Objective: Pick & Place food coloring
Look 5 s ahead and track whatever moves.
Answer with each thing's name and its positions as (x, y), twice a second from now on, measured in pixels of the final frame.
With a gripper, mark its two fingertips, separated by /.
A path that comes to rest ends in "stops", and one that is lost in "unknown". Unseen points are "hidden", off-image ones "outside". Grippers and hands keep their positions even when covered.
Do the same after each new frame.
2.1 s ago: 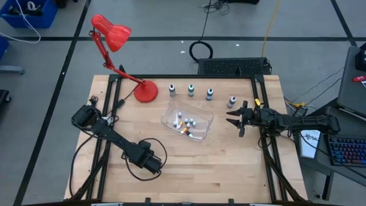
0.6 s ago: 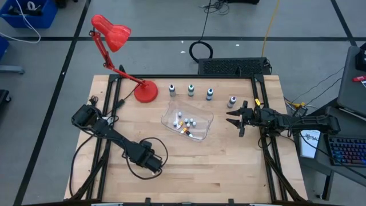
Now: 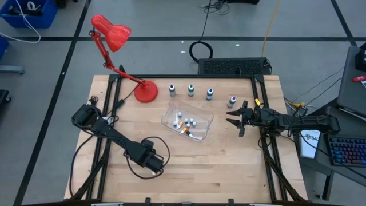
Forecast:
robot's left gripper: (139, 158)/(146, 161) (137, 160)/(144, 163) (137, 159)/(144, 162) (137, 159)/(144, 162) (137, 159)/(145, 162) (137, 159)/(144, 162) (140, 160)/(142, 161) (147, 145)/(149, 147) (177, 112)/(178, 114) (179, 113)/(180, 115) (181, 118)/(181, 120)

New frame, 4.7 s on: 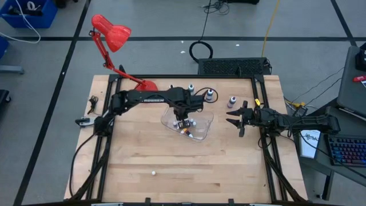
robot's left gripper: (180, 114)/(181, 116) (181, 118)/(182, 120) (183, 117)/(184, 119) (184, 116)/(184, 117) (183, 118)/(183, 120) (184, 117)/(186, 122) (170, 123)/(173, 130) (165, 162)/(168, 168) (153, 166)/(156, 172) (153, 162)/(156, 168) (146, 161)/(149, 167)

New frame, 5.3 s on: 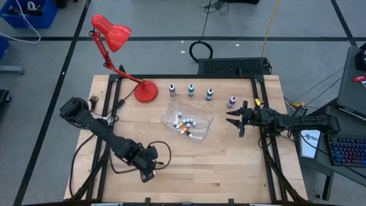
robot's left gripper: (149, 163)/(151, 169) (144, 168)/(145, 175) (148, 167)/(149, 174) (146, 166)/(147, 173) (152, 170)/(152, 176) stops

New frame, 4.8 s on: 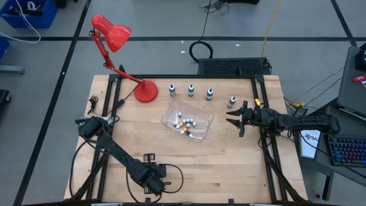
robot's left gripper: (154, 169)/(154, 176) (153, 169)/(153, 175) (154, 169)/(154, 176) (154, 170)/(154, 175) (159, 166)/(159, 168) (172, 118)/(172, 120) (177, 107)/(177, 109) (174, 115)/(175, 116) (177, 116)/(178, 117) (178, 117)/(179, 118) (176, 113)/(176, 115)

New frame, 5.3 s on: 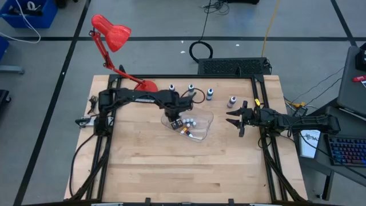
robot's left gripper: (172, 116)/(173, 118) (175, 118)/(176, 120) (176, 119)/(177, 121) (174, 115)/(177, 122) (171, 105)/(174, 115) (152, 115)/(152, 125) (145, 117)/(145, 126) stops
robot's right gripper: (225, 119)/(226, 114) (225, 119)/(226, 114) (225, 119)/(226, 114) (225, 119)/(226, 114) (225, 119)/(226, 114) (225, 119)/(226, 114) (225, 119)/(226, 114) (226, 117)/(226, 112) (235, 107)/(235, 103) (231, 97)/(237, 91) (232, 98)/(240, 92)

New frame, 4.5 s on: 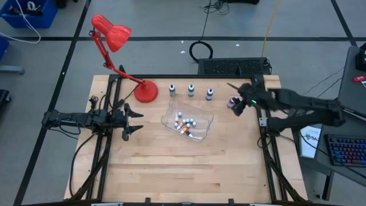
large purple food coloring bottle: (232, 102) hidden hidden hidden hidden (214, 100) hidden hidden hidden hidden hidden
robot's right gripper: (231, 97)/(237, 91) (232, 98)/(240, 92) (230, 103)/(236, 98) (229, 102)/(235, 97) (229, 98)/(232, 96) (211, 97)/(213, 93) (196, 111)/(197, 107) (195, 115)/(196, 111) (197, 117)/(198, 113) (195, 118)/(196, 109) (207, 94)/(213, 85)

